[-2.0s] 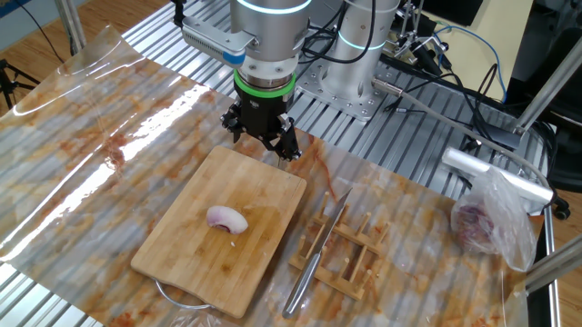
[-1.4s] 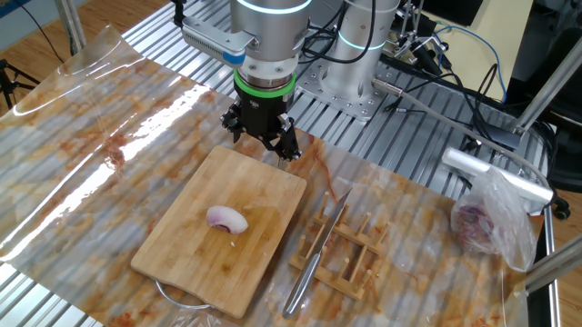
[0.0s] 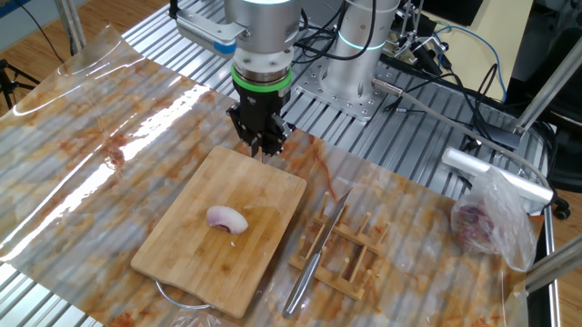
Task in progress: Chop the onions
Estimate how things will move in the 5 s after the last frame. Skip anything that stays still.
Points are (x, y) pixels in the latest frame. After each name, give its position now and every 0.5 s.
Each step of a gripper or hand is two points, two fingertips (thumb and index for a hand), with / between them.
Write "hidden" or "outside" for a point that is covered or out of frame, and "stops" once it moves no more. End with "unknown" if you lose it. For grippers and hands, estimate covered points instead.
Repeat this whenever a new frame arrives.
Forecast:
human hand: outside outside (205, 264)/(221, 233) (217, 226)/(228, 201) (222, 222)/(223, 201) (227, 216)/(227, 199) (209, 218)/(210, 202) (180, 219)/(178, 204) outside outside outside
gripper: (264, 160)/(256, 155) (264, 161)/(256, 156) (265, 162)/(256, 157) (265, 164)/(256, 160) (265, 167)/(257, 163) (266, 171)/(258, 166) (266, 176)/(258, 171) (268, 178)/(260, 174) (271, 178)/(263, 174) (277, 177)/(269, 174) (276, 167)/(276, 167)

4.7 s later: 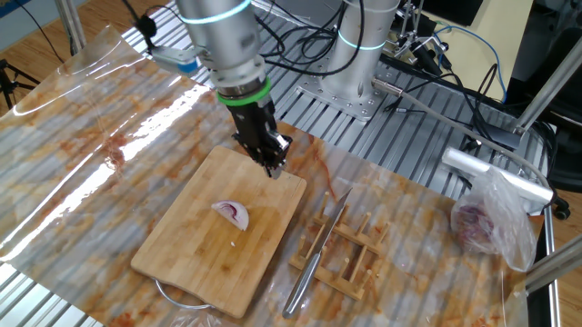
gripper: (276, 175)/(274, 173) (276, 164)/(276, 164) (276, 162)/(276, 162) (276, 162)/(276, 162) (276, 163)/(276, 163) (278, 162)/(278, 162) (278, 161)/(278, 161) (278, 161)/(278, 161) (286, 167)/(286, 167) (298, 189)/(298, 189) (309, 204)/(309, 204)

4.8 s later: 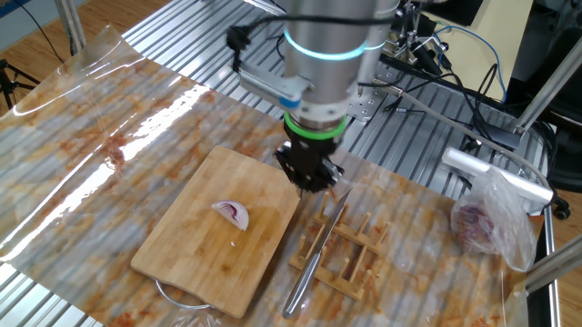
gripper: (305, 198)/(305, 198) (315, 210)/(315, 210) (318, 216)/(318, 216) (318, 218)/(318, 218) (318, 217)/(318, 217) (318, 218)/(318, 218) (317, 218)/(317, 218) (320, 221)/(320, 221) (322, 225)/(322, 225) (327, 229)/(320, 226) (332, 235)/(322, 231)

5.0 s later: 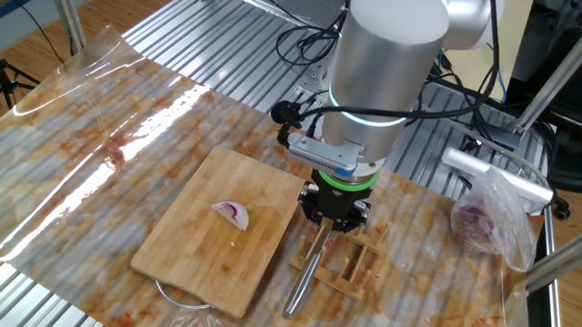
gripper: (331, 234)/(321, 231) (333, 238)/(323, 235) (332, 242)/(323, 238) (331, 243)/(322, 239) (331, 244)/(321, 240) (329, 245)/(320, 241) stops

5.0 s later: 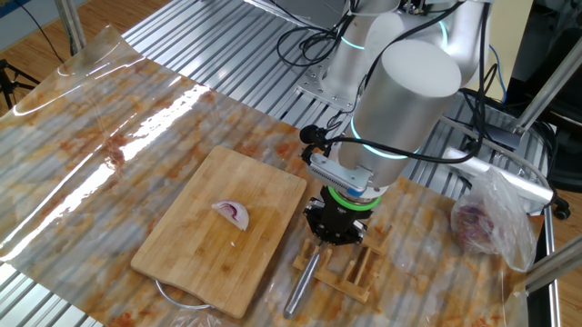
steel knife: (317, 254) (318, 254) (318, 254) (318, 254) (318, 251) (317, 237) (306, 230) (295, 224) (282, 226) (268, 233) (253, 239)
gripper: (326, 246)/(321, 243) (327, 246)/(322, 244) (327, 246)/(322, 244) (327, 246)/(322, 244) (327, 244)/(325, 243) (332, 233)/(331, 233) (330, 216)/(330, 215) (313, 211)/(313, 211) (296, 216)/(295, 216) (282, 216)/(281, 216) (267, 225)/(266, 224)

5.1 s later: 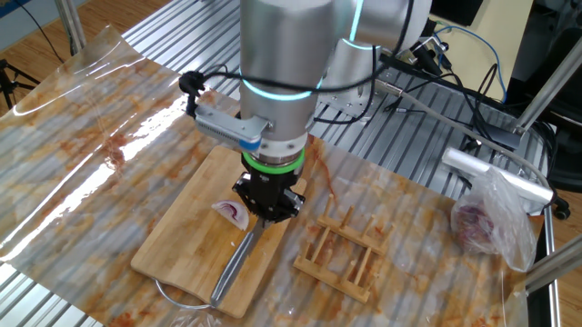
steel knife: (250, 241) (249, 239) (250, 240) (247, 238) (243, 234) (226, 224) (219, 224) (220, 226) (222, 228) stops
gripper: (267, 225)/(266, 225) (267, 223)/(267, 223) (267, 224)/(266, 224) (266, 226)/(266, 225) (263, 222)/(262, 221) (241, 211)/(241, 210) (237, 213)/(236, 212) (237, 215)/(237, 214) (238, 217)/(238, 216) stops

